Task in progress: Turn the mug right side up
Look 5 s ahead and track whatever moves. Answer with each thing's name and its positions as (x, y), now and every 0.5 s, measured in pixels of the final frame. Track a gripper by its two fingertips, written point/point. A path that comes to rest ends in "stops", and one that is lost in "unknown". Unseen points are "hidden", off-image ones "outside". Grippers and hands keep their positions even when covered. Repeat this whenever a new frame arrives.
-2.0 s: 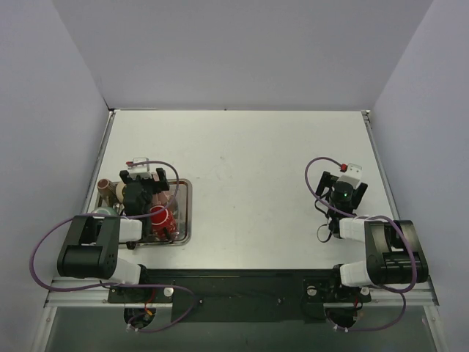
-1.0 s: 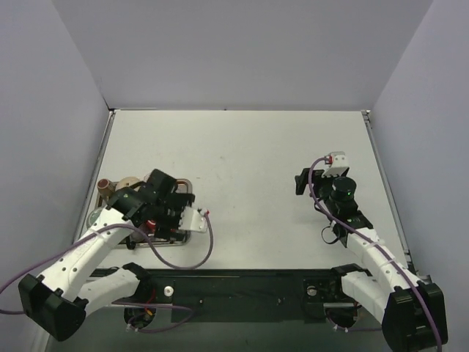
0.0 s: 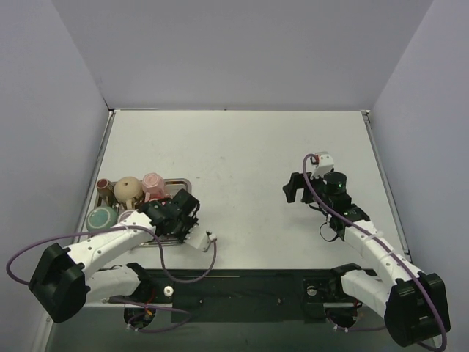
red mug: (164, 210) (201, 188) (213, 200) (228, 193) (270, 177) (325, 196) (325, 196) (325, 196) (326, 194) stops
pink mug: (156, 189) (156, 192) (156, 192) (156, 192) (156, 192) hidden (156, 192) (159, 191) (178, 179) (206, 162) (222, 167)
robot's left gripper: (177, 220)/(176, 222) (211, 172)/(213, 176) (221, 182)/(222, 185) (224, 180)/(225, 183) (188, 164)/(202, 185) (144, 192)/(156, 213) (134, 196)/(150, 204) (147, 201)/(153, 203) (165, 183)/(168, 184) (201, 184)/(203, 187) (189, 174)/(202, 189)
robot's right gripper: (283, 187)/(306, 183) (232, 211)/(245, 190) (221, 208)/(232, 186) (216, 203)/(219, 197) (271, 177)/(271, 177) (313, 193)/(313, 193) (308, 189)/(321, 190) (310, 183)/(323, 185) (269, 182)/(291, 179) (210, 177)/(220, 167) (223, 165)/(224, 165)

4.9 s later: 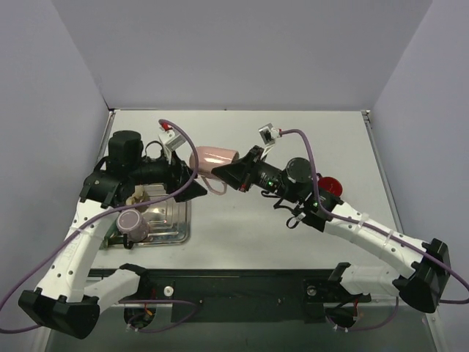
pink mug: (214, 164) (273, 186) (286, 191) (286, 191) (286, 191) hidden (288, 184) hidden (288, 184) stops
mauve mug with black handle: (133, 225) (133, 225) (133, 225) (137, 227) (151, 219) (165, 205) (190, 161) (194, 160) (189, 161) (171, 182) (164, 189)
robot's left gripper: (197, 175)/(207, 190) (132, 188)/(154, 199) (114, 225)/(137, 237) (119, 238)/(138, 246) (138, 232)/(139, 232) (152, 219)/(153, 220) (174, 175)/(175, 177) (191, 185)/(192, 186) (180, 191)/(181, 191) (149, 210)/(149, 210) (140, 175)/(156, 181)
robot's right gripper: (214, 168)/(214, 168) (269, 183)/(270, 183) (272, 187)/(282, 185) (274, 182)/(291, 179) (279, 184)/(298, 180) (259, 200)/(277, 192) (211, 194)/(226, 182) (200, 165)/(213, 157) (184, 166)/(198, 163) (168, 190)/(179, 193) (180, 178)/(195, 177)

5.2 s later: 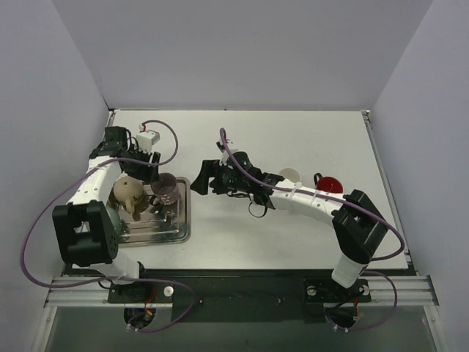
mauve mug with black handle: (165, 188) (179, 186) (238, 176) (248, 181) stops
green mug: (106, 224) hidden (103, 224) (103, 224) hidden (106, 224) (107, 222) (121, 199) (155, 173) (208, 155) (219, 165)
robot's left gripper: (145, 174)/(159, 179) (159, 178)/(159, 179) (238, 167)/(239, 167) (235, 166)/(249, 178) (159, 155)/(179, 167) (84, 237)/(106, 237) (101, 244)/(110, 244) (100, 236)/(107, 236) (157, 185)/(161, 188) (196, 174)/(197, 176) (195, 173)/(202, 181)
robot's right gripper: (192, 186)/(207, 184) (222, 182)/(239, 179) (296, 174)/(317, 178) (302, 180)/(324, 183) (298, 184)/(319, 187) (293, 185)/(313, 187) (291, 186)/(311, 188) (283, 189)/(303, 189) (239, 190)/(255, 184) (198, 175)/(206, 169) (204, 167)/(204, 167)

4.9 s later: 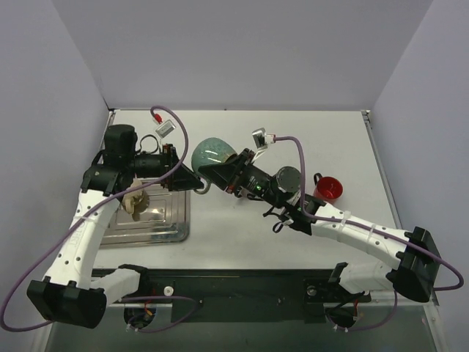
green mug: (213, 158) (250, 207) (257, 229) stops
round beige mug: (129, 191) (129, 191) (129, 191) (129, 191) (137, 192) (151, 189) (184, 166) (199, 156) (236, 177) (302, 219) (297, 219)
robot's left gripper: (199, 178)/(204, 183) (124, 187)/(147, 195) (115, 207)/(139, 211) (118, 203)/(140, 205) (125, 203)/(130, 203) (140, 204)/(144, 205) (169, 172)/(172, 174) (191, 178)/(192, 180) (150, 172)/(171, 183) (97, 200)/(122, 202) (95, 203)/(117, 203)
robot's right gripper: (201, 166)/(201, 166) (237, 211)/(238, 211) (243, 236)/(243, 236) (235, 225)/(251, 216) (242, 213)/(260, 204) (248, 209)/(267, 200) (204, 196)/(221, 184) (190, 167)/(197, 162) (223, 179)/(224, 179) (290, 226)/(291, 225) (275, 223)/(287, 223)

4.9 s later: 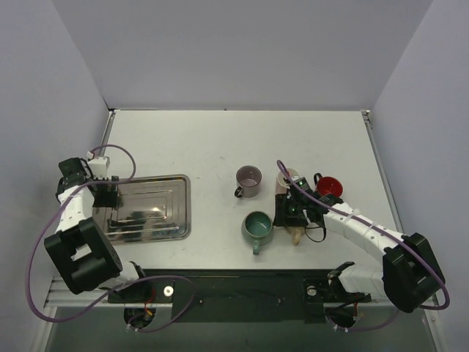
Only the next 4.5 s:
small brown striped mug: hidden (116, 192) (147, 161) (193, 160) (193, 166) (296, 163) (327, 217) stops
robot's left gripper: (92, 203)/(116, 204) (112, 203)/(112, 203) (137, 184)/(137, 184) (190, 180)/(190, 181) (193, 188)/(193, 189) (160, 186)/(179, 200) (146, 185)/(167, 193) (141, 183)/(164, 190) (133, 189)/(158, 189) unknown
robot's right gripper: (275, 223)/(286, 223) (280, 213)/(302, 211) (263, 212)/(286, 202) (195, 193)/(210, 177) (195, 180)/(195, 179) (287, 168)/(287, 168) (321, 221)/(321, 221) (312, 211)/(332, 218) (339, 199)/(363, 209) unknown

